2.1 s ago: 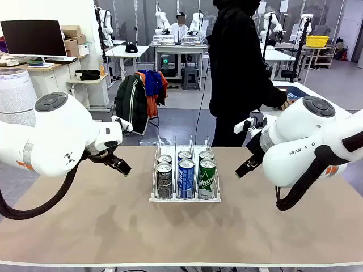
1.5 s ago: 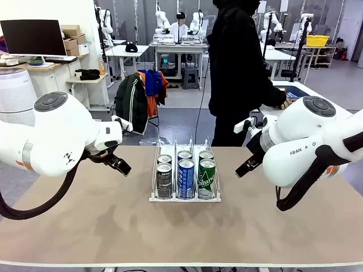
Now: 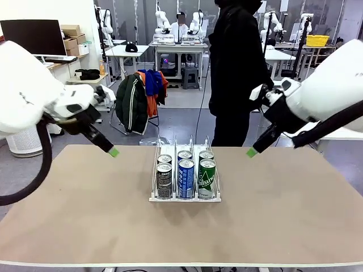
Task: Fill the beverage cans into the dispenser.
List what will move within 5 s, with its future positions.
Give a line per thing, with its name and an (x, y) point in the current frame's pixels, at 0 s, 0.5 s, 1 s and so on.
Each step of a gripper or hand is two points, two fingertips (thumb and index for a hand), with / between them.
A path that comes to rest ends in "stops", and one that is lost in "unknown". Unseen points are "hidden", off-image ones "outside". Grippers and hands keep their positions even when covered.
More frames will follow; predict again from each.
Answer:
robot's left gripper: (115, 156)/(104, 144) (105, 144)/(95, 131) (106, 143)/(97, 130) (98, 107)/(88, 92) (94, 106)/(84, 91) (93, 102)/(83, 87) (93, 102)/(83, 87) (93, 102)/(83, 87) (93, 102)/(83, 87) (93, 101)/(83, 86) (77, 68)/(72, 52)
robot's right gripper: (260, 142)/(249, 154) (270, 129)/(264, 140) (270, 127)/(264, 139) (278, 96)/(272, 112) (289, 61)/(280, 73) (302, 40)/(293, 47) (304, 38)/(293, 46) (304, 38)/(293, 45) (305, 36)/(294, 41) stops

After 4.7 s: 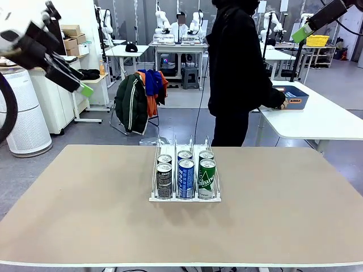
robot's left gripper: (89, 93)/(81, 77) (75, 55)/(71, 39) (79, 45)/(73, 28) (80, 47)/(74, 30) (84, 47)/(77, 35) stops

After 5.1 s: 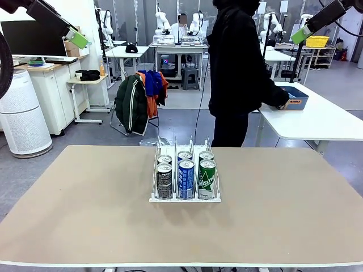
blue plastic basket with orange handles: (288, 97) (290, 94) (288, 78) (281, 77) (267, 83) (217, 94) (198, 98) (189, 100) (180, 102) (181, 99) (181, 97)
black Pepsi can with lime band: hidden hidden hidden hidden (265, 83) (214, 92) (195, 96) (187, 97) (179, 98) (180, 95) (180, 93)
hand on the left: (286, 97)/(288, 104) (289, 93)/(289, 104) (286, 77)/(286, 88) (275, 68)/(277, 82) (248, 74)/(252, 87) (186, 82)/(188, 95) (165, 86)/(165, 97) (157, 89)/(155, 99) (148, 92)/(145, 100) (166, 91)/(162, 96) (181, 90)/(175, 92)
hand on the right: outside outside outside (272, 66)/(276, 67) (268, 73)/(273, 73) (234, 85)/(242, 87) (220, 87)/(228, 91) (213, 86)/(222, 94) (206, 85)/(215, 96) (206, 82)/(216, 96) (205, 80)/(216, 96)

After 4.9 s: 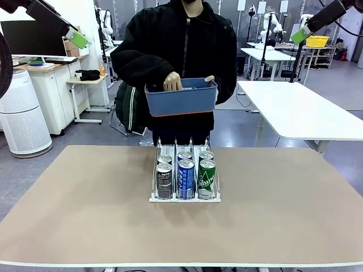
black Pepsi can with lime band: (181, 93) (179, 92) (159, 50) (106, 64) (97, 71) (98, 75) (99, 79) stops
hand on the left: (181, 90)/(175, 92) (179, 91)/(175, 94) (153, 50)/(159, 56) (116, 63)/(100, 70) (108, 69)/(89, 77) (108, 73)/(89, 81) (108, 76)/(90, 86) stops
robot's left gripper: (84, 46)/(77, 35) (84, 46)/(77, 35) (84, 46)/(77, 35) (84, 46)/(77, 35) (84, 46)/(77, 35) (84, 46)/(77, 35) (83, 46)/(73, 38) (77, 58)/(66, 49) (78, 68)/(69, 57) (84, 68)/(77, 57) (84, 70)/(77, 58)

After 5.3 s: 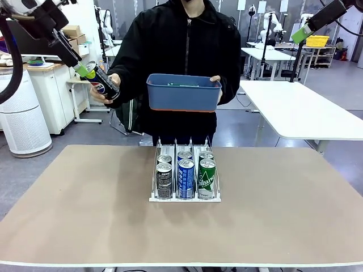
black Pepsi can with lime band: (101, 81) (98, 81) (97, 80) stops
hand on the left: (109, 77)/(92, 87) (106, 78)/(88, 87) (106, 77)/(87, 87) stops
robot's left gripper: (85, 76)/(80, 63) (86, 79)/(84, 66) (91, 79)/(89, 66) (89, 82)/(87, 69) (92, 82)/(90, 70) (92, 82)/(90, 70) (92, 83)/(89, 72) (94, 82)/(93, 79) (94, 82)/(92, 75) stops

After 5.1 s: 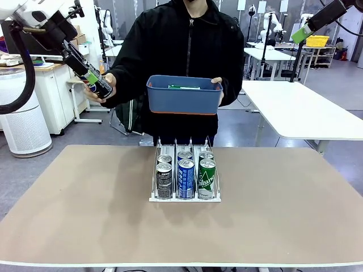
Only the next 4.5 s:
black Pepsi can with lime band: (94, 80) (94, 80) (94, 80) (94, 80) (94, 80) (95, 81) (102, 87) (115, 99) (128, 115) (124, 112)
hand on the left: (104, 78)/(85, 87) (104, 78)/(85, 87) (104, 78)/(85, 87) (104, 77)/(85, 87) (103, 76)/(81, 87) (100, 74)/(74, 88) (126, 73)/(114, 94) (147, 74)/(147, 98) (149, 75)/(148, 98) (150, 73)/(149, 96)
hand on the right: (212, 81)/(221, 97) (212, 81)/(221, 97) (212, 81)/(221, 97) (212, 81)/(221, 97) (209, 80)/(219, 96) (205, 79)/(214, 93) (207, 76)/(216, 91) stops
robot's left gripper: (94, 82)/(93, 75) (94, 82)/(93, 75) (94, 82)/(93, 75) (94, 83)/(93, 75) (95, 83)/(93, 76) (95, 83)/(93, 76) (102, 84)/(99, 76) (119, 102)/(114, 94) (130, 115)/(125, 107) (128, 113)/(122, 106)

